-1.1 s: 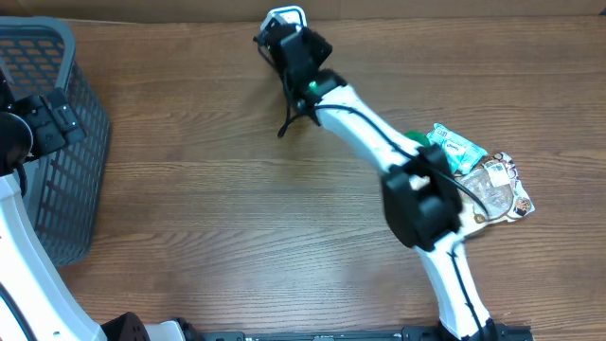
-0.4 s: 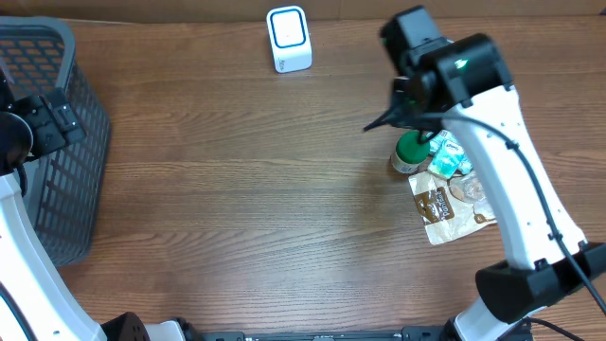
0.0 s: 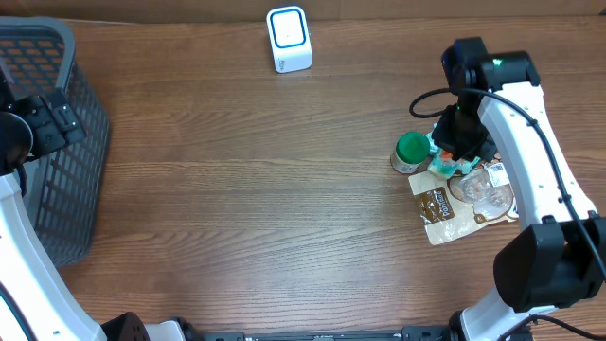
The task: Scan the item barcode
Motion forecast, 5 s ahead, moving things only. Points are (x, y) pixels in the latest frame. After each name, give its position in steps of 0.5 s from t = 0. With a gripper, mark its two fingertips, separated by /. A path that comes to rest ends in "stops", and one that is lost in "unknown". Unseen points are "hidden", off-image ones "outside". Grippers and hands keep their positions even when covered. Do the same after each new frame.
small orange tissue pack: (448, 153) (411, 191) stops
robot's left gripper: outside/(67, 120) outside/(67, 120) outside/(67, 120) outside/(67, 120) outside/(67, 120) outside/(67, 120) outside/(67, 120) outside/(67, 120) outside/(67, 120) outside/(67, 120) (31, 133)/(100, 112)
robot's right gripper: (457, 156)/(461, 158) (442, 162)/(466, 170) (451, 141)/(507, 159) (479, 178)/(539, 195) (494, 139)/(555, 155) (454, 156)/(510, 153) (425, 188)/(473, 179) (421, 196)/(467, 187) stops

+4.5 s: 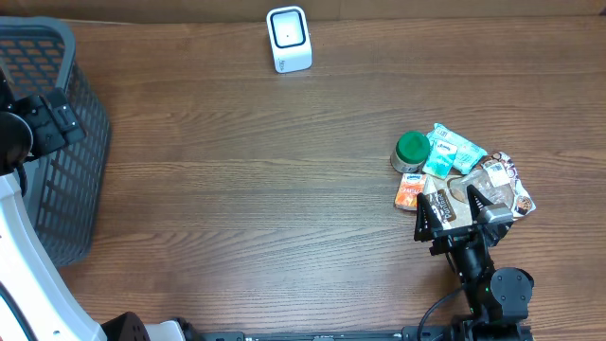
robot's left gripper: outside/(67, 120) (38, 131)/(107, 111) (51, 164)/(127, 149) (81, 150)/(148, 138) (127, 183)/(187, 180) (147, 197)/(201, 197) stops

